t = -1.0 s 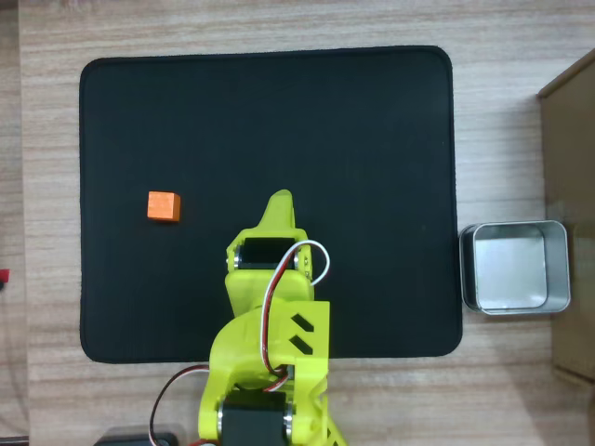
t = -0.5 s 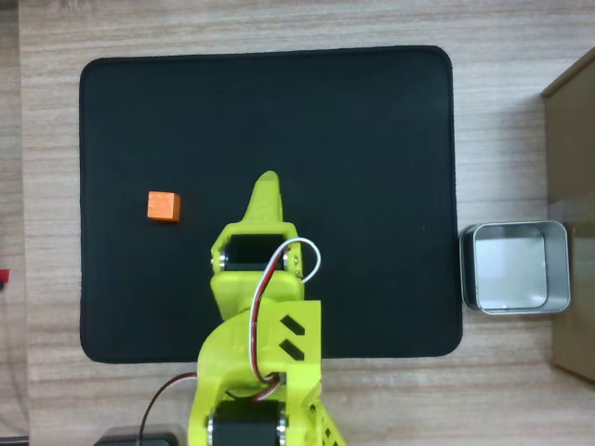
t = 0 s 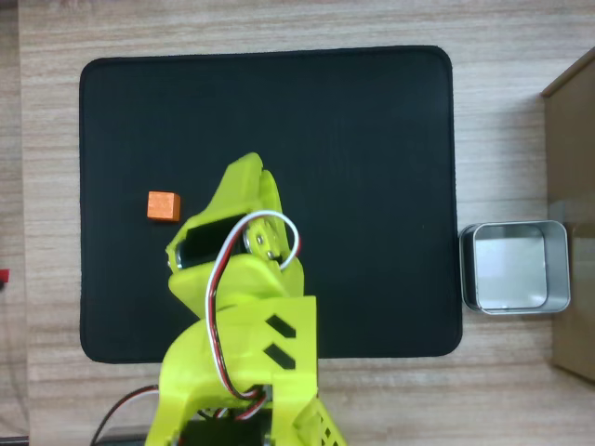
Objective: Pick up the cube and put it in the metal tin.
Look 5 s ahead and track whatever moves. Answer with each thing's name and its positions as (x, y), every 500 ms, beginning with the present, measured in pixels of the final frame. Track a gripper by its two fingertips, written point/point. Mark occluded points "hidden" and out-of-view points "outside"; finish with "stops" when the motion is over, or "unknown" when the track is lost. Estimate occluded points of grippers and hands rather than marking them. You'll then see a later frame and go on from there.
orange cube: (164, 206) hidden hidden hidden hidden hidden hidden (226, 195) (312, 199) (438, 227) (542, 261)
brown cardboard box: (573, 218) (573, 218) (573, 218) (572, 215) (568, 198) (566, 195) (566, 195) (569, 202) stops
gripper: (261, 164)/(259, 160) (228, 181)/(204, 163) (208, 221)/(158, 213) (197, 229)/(145, 223) (193, 212)/(144, 201) (194, 210)/(160, 203) (203, 201)/(188, 195) (234, 198)/(219, 190) (321, 205)/(310, 191) (441, 232)/(441, 215) (553, 274)/(568, 263)

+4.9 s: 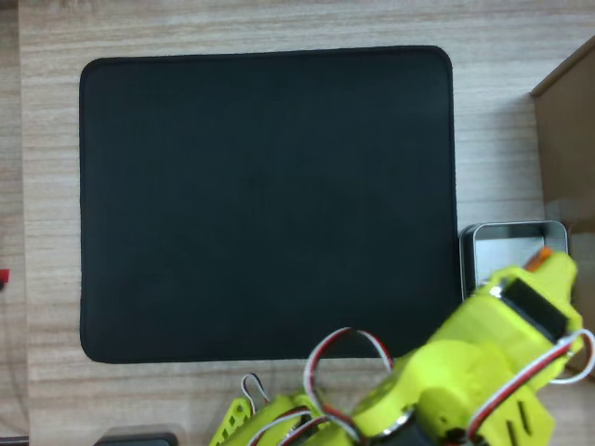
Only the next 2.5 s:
orange cube: (544, 265) (535, 243) hidden hidden hidden (487, 264)
gripper: (546, 278)/(559, 266) (543, 268)/(565, 249) (526, 246)/(553, 218) (426, 201)/(426, 201) (306, 191)/(306, 191) (288, 198)/(288, 198)

